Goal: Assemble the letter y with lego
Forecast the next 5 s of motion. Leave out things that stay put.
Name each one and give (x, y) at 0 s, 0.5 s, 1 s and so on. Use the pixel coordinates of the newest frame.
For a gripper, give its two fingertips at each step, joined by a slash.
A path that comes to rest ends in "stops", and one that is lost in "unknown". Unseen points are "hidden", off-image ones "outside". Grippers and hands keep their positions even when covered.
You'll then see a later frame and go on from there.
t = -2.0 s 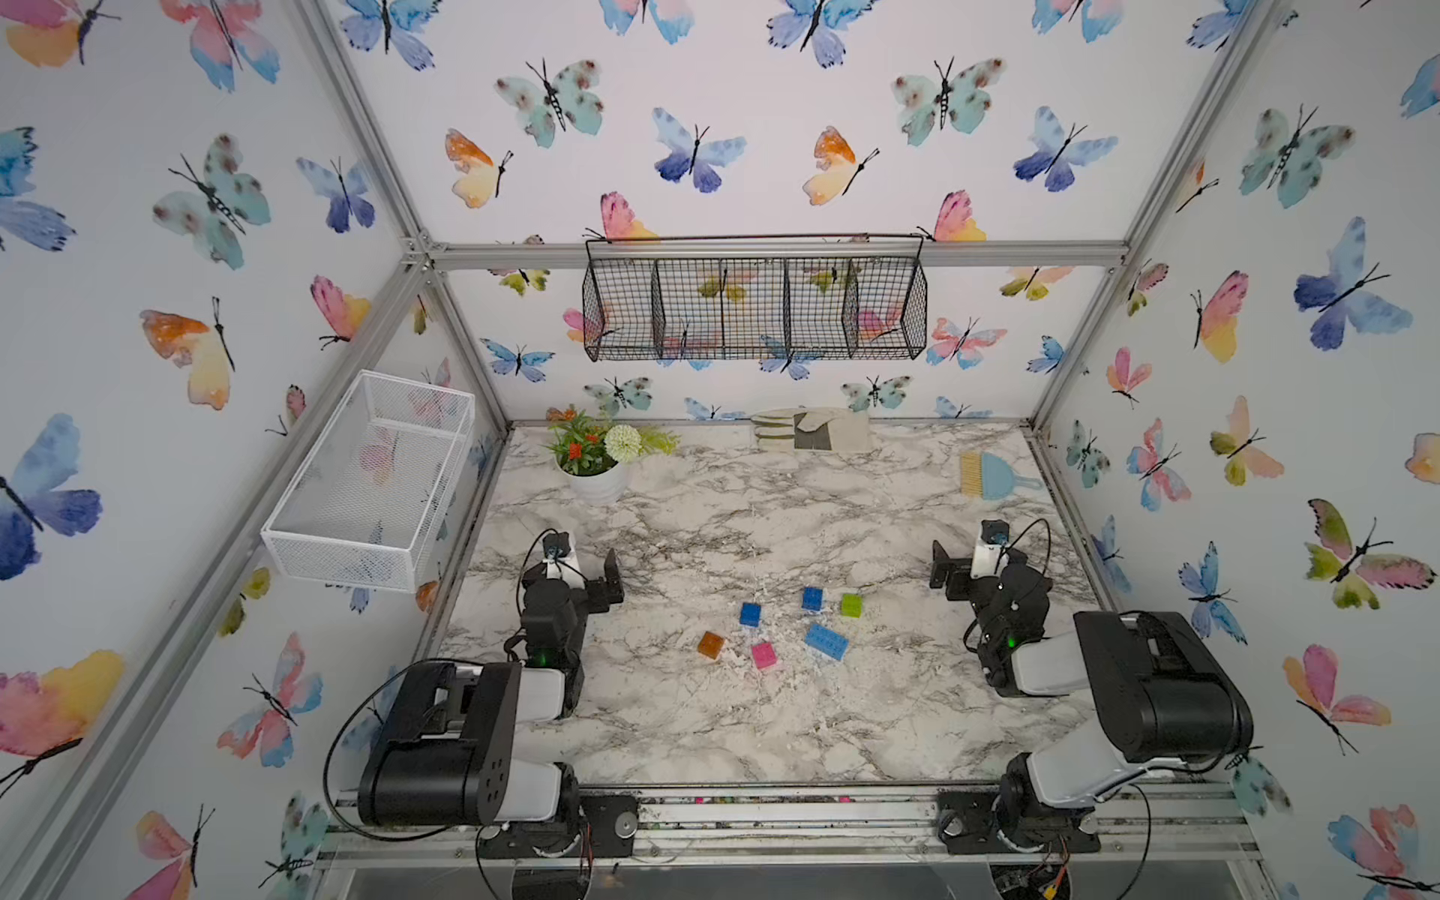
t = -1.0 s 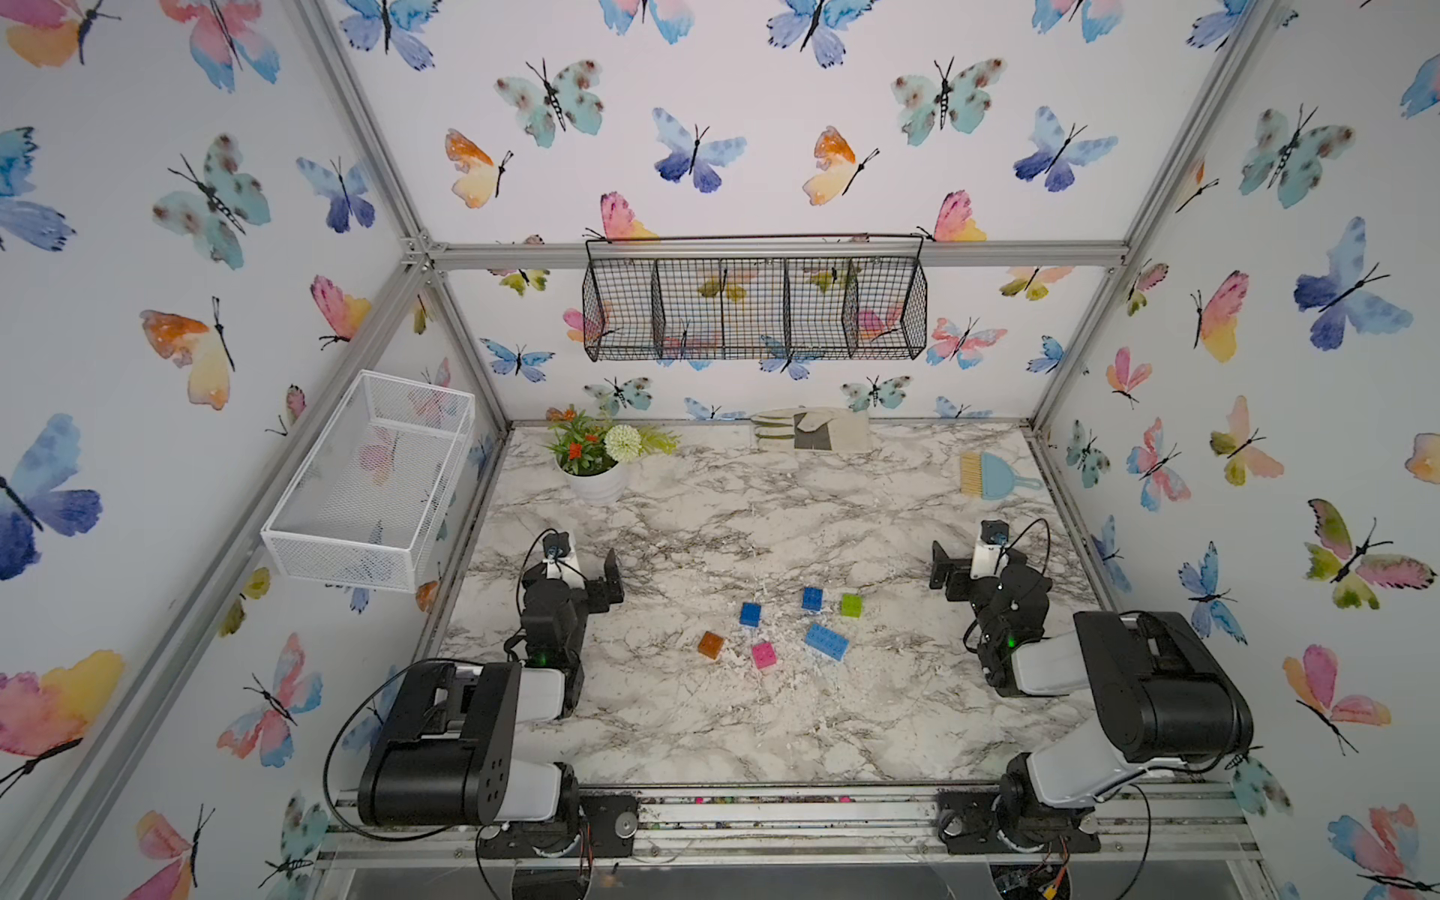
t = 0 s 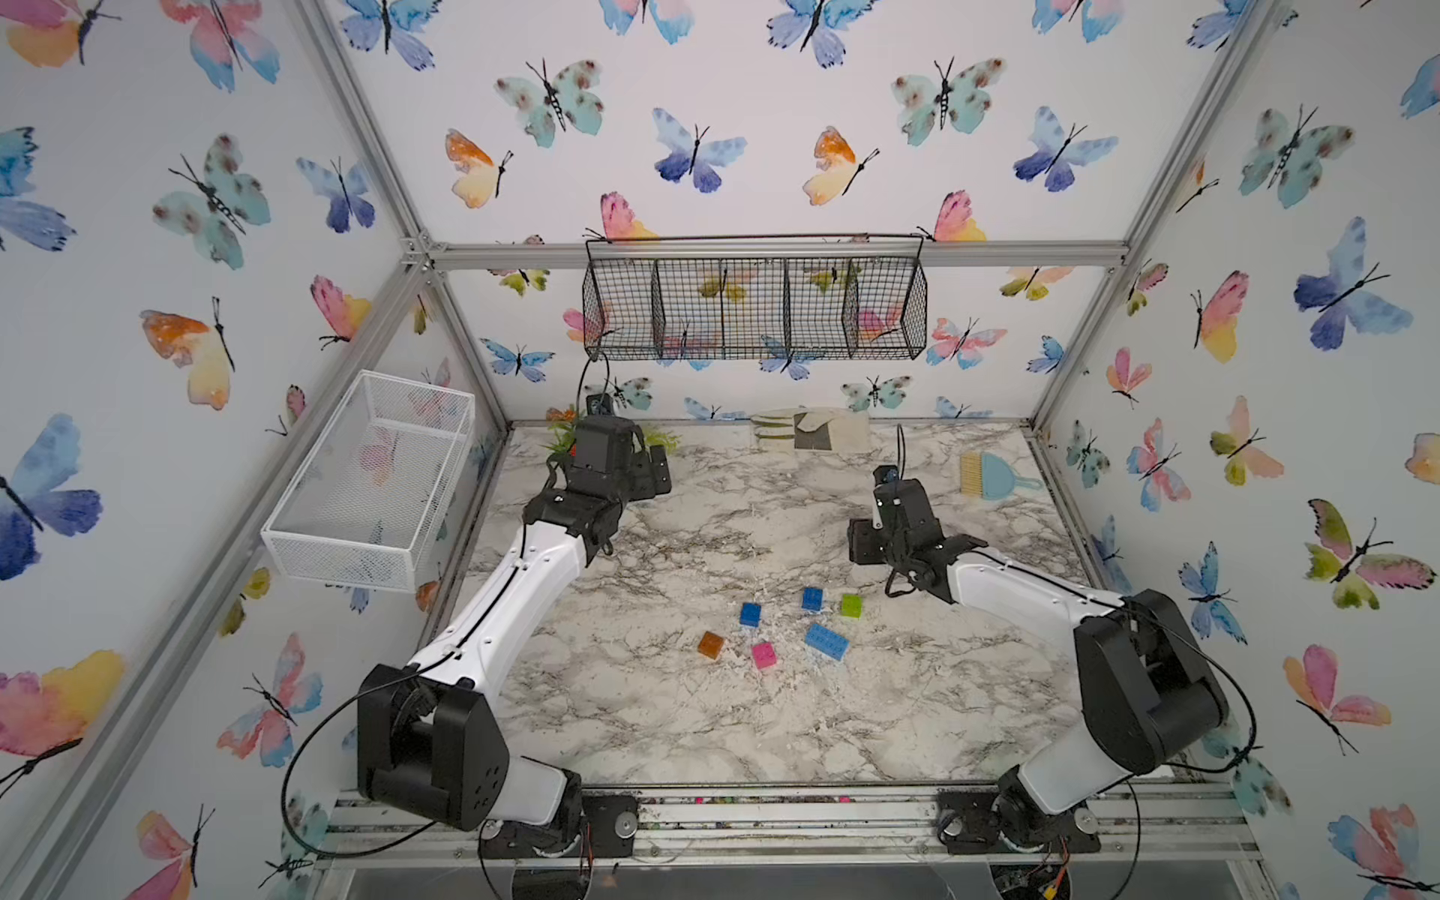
left gripper: (616, 448)/(662, 445) (608, 486)/(650, 483) stops
right gripper: (853, 526)/(893, 526) (837, 589)/(875, 589) (837, 601)/(870, 601) (839, 605)/(864, 605) (833, 592)/(857, 589) (818, 594)/(837, 584) (806, 623)/(819, 607) (803, 634)/(817, 619) (803, 637)/(817, 621) (800, 635)/(813, 619) (791, 621)/(810, 604)

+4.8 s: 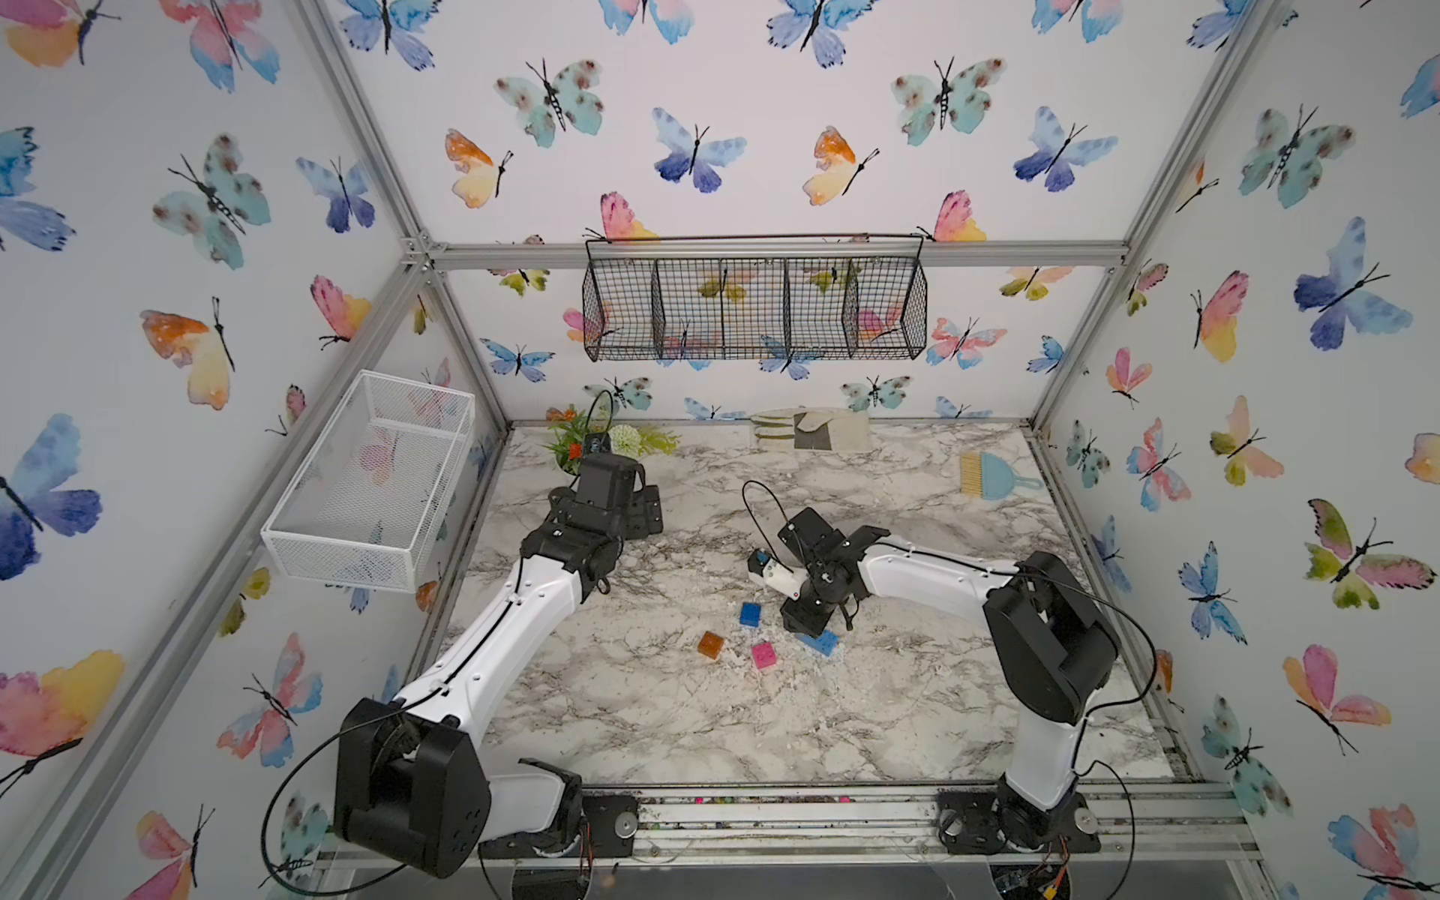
right gripper: (794, 632)/(810, 617) (786, 603)/(810, 584) (784, 592)/(817, 581) (793, 596)/(827, 594) (800, 598)/(828, 598) (813, 593)/(836, 589) (827, 608)/(846, 597) (830, 637)/(843, 622) (823, 641)/(837, 626) stops

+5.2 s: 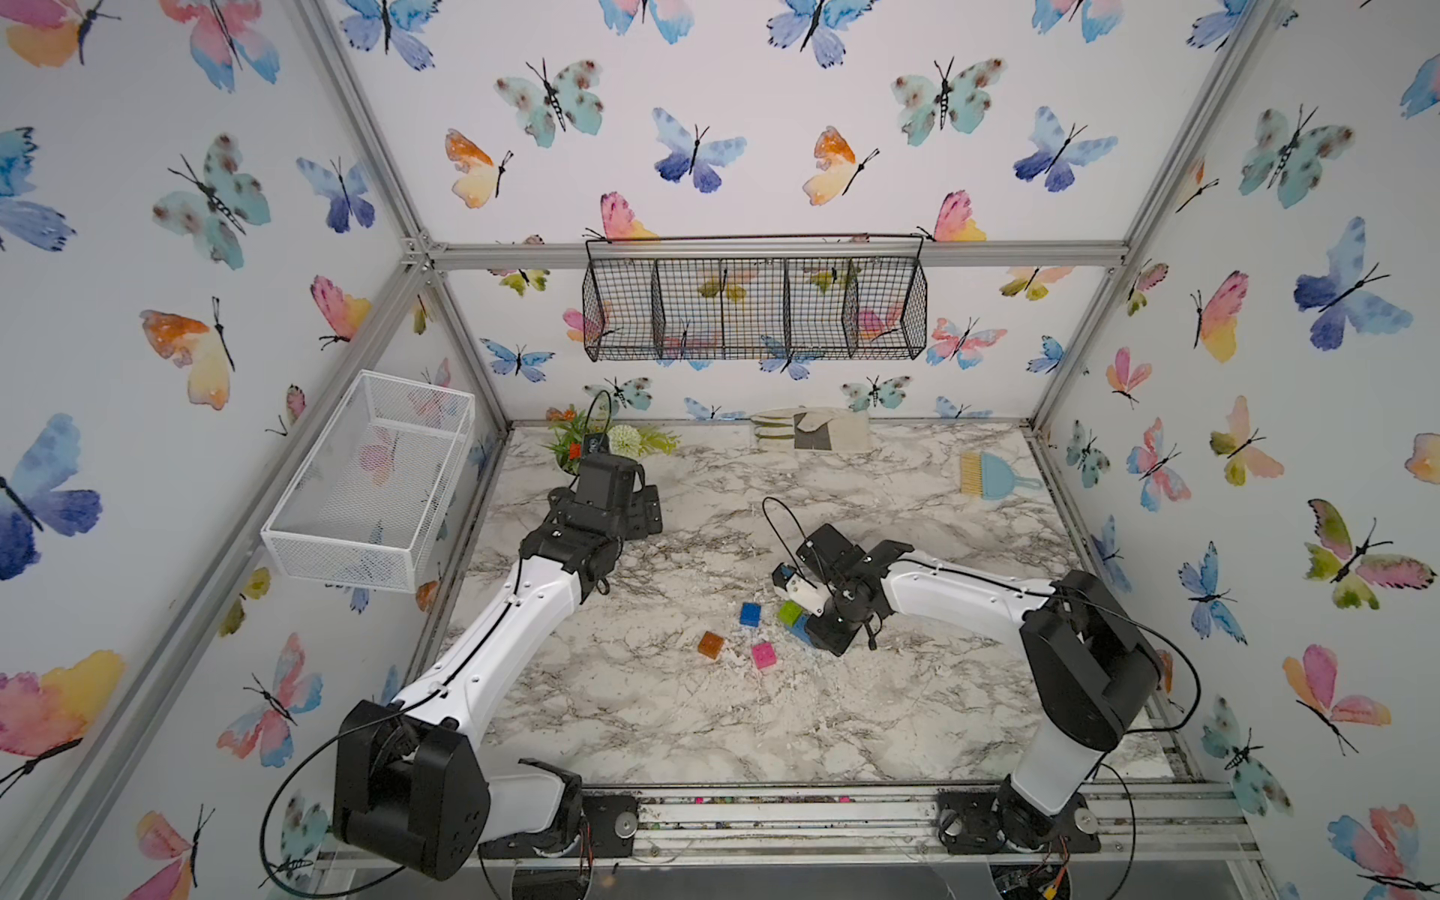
lime green lego brick: (790, 612) (790, 612) (790, 612) (788, 612) (791, 607) (836, 540) (859, 535) (862, 535) (862, 535) (862, 538) (799, 571)
long light blue lego brick: (806, 628) (806, 628) (806, 628) (810, 630) (812, 628) hidden (875, 562) (875, 562) (873, 564) (873, 567) hidden
small blue lego brick: hidden hidden hidden (821, 634) (824, 632) hidden (882, 576) (882, 576) (880, 576) (880, 578) hidden
left gripper: (612, 488)/(655, 486) (612, 488)/(655, 486) (612, 488)/(655, 486) (612, 488)/(655, 486) (618, 494)/(661, 493) (712, 586)/(749, 592) (742, 638)/(780, 642) (747, 651)/(779, 652) (753, 654)/(777, 654) (758, 661)/(783, 666) (662, 533)/(700, 526)
right gripper: (817, 643)/(830, 628) (814, 643)/(828, 628) (814, 643)/(828, 628) (799, 637)/(819, 614) (803, 633)/(817, 615) (839, 571)/(861, 561) (857, 566)/(880, 557) (860, 567)/(882, 558) (860, 567)/(882, 558) (860, 569)/(882, 560) (814, 603)/(828, 587)

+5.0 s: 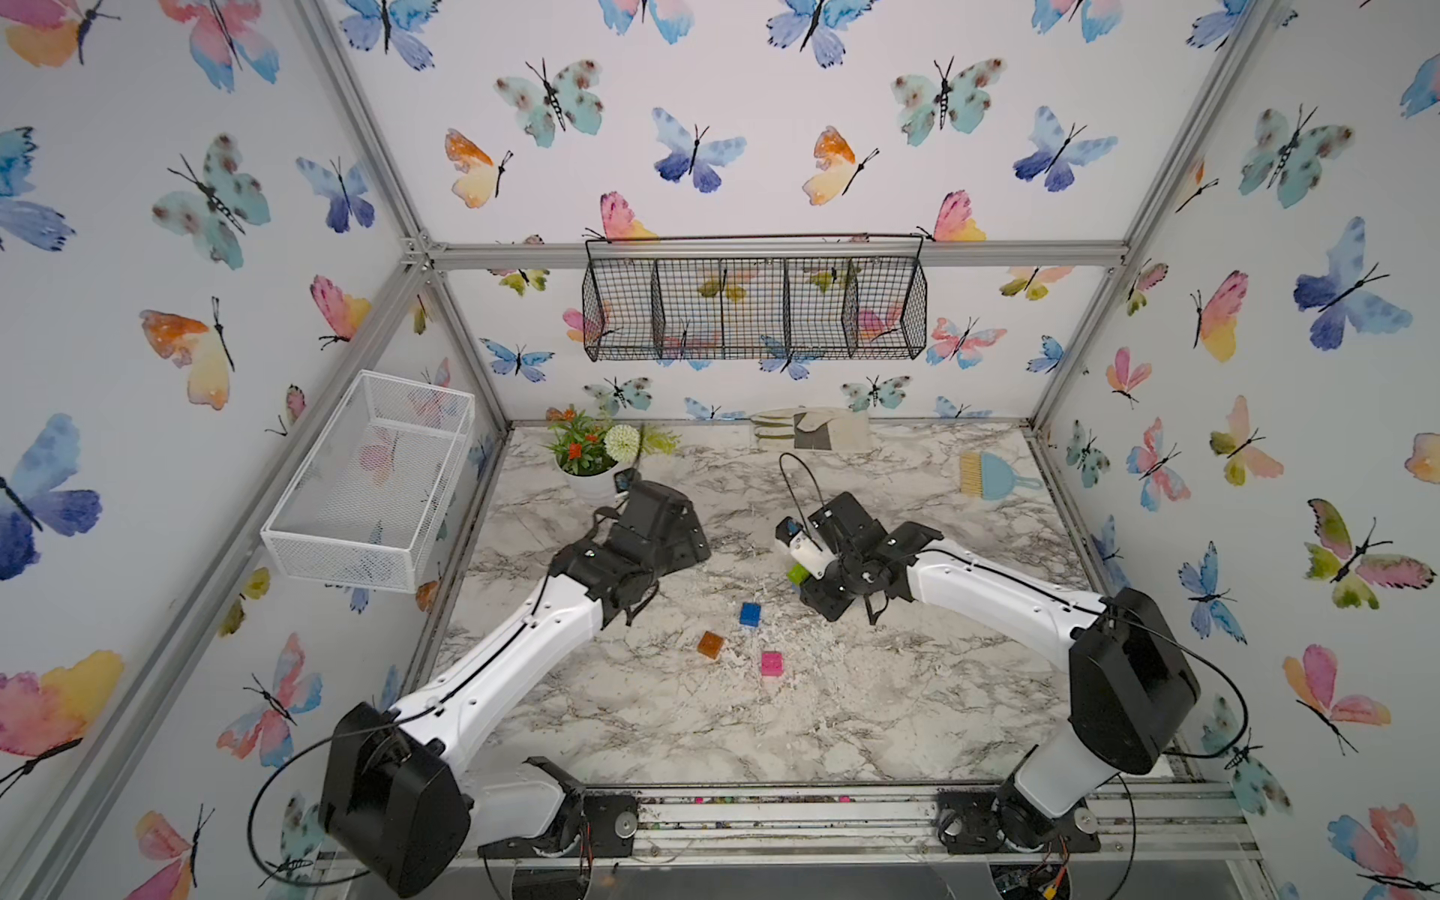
lime green lego brick: (799, 571) (754, 637) (750, 647) (747, 652) (748, 653) (749, 654) (747, 652) (745, 652) (745, 652) (748, 648) (762, 631)
left gripper: (662, 533)/(700, 526) (574, 542)/(612, 531) (565, 542)/(604, 531) (565, 542)/(603, 531) (567, 547)/(605, 535) (567, 547)/(605, 535) (566, 547)/(605, 535) (565, 547)/(603, 535) (565, 547)/(603, 535) (568, 547)/(606, 536) (580, 549)/(619, 537)
right gripper: (814, 603)/(828, 587) (774, 659)/(783, 641) (770, 666)/(777, 648) (767, 668)/(774, 650) (768, 669)/(775, 651) (771, 670)/(778, 652) (767, 670)/(774, 652) (765, 670)/(772, 652) (765, 670)/(772, 652) (768, 666)/(775, 648) (779, 651)/(787, 633)

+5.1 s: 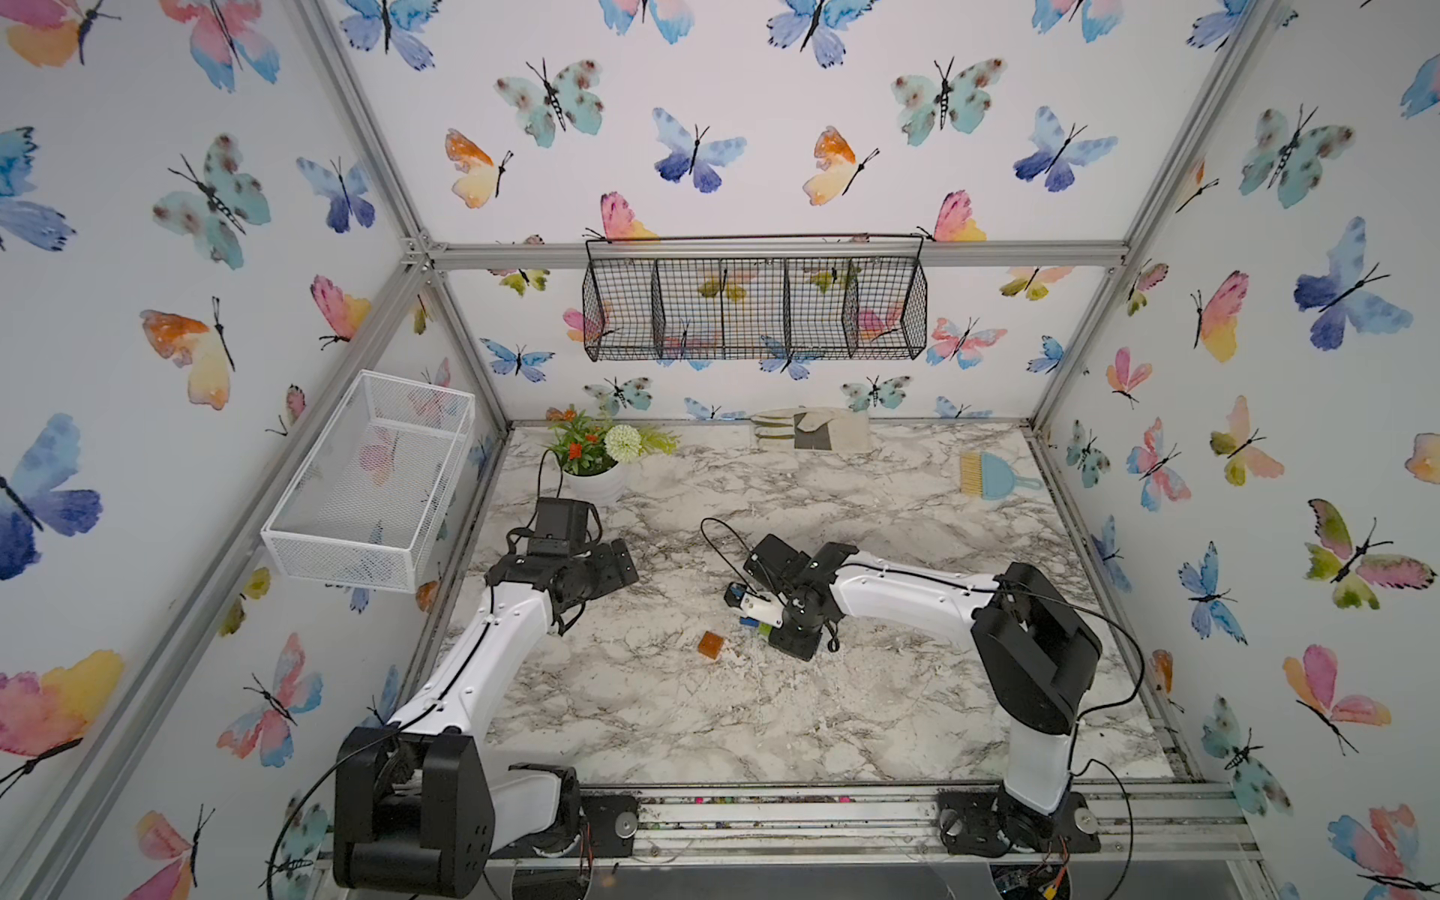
lime green lego brick: (765, 628) (765, 630) (765, 630) (788, 606) (847, 546) (855, 538) (853, 536) (832, 555) (792, 603) (759, 648) (756, 656)
small blue lego brick: (749, 614) (749, 614) (749, 614) (749, 614) hidden hidden hidden hidden (765, 670) stops
left gripper: (583, 549)/(621, 538) (583, 549)/(621, 538) (584, 549)/(622, 538) (624, 563)/(662, 556) (721, 598)/(759, 601) (738, 615)/(763, 618) (744, 634)/(769, 638) (744, 652)/(773, 655) (688, 605)/(724, 602) (581, 557)/(618, 546) (576, 560)/(614, 549)
right gripper: (781, 648)/(790, 630) (780, 652)/(789, 634) (778, 652)/(788, 634) (800, 631)/(812, 615) (852, 579)/(872, 567) (859, 571)/(880, 560) (857, 571)/(878, 560) (838, 590)/(856, 577) (802, 632)/(814, 616) (780, 669)/(786, 651) (776, 674)/(782, 656)

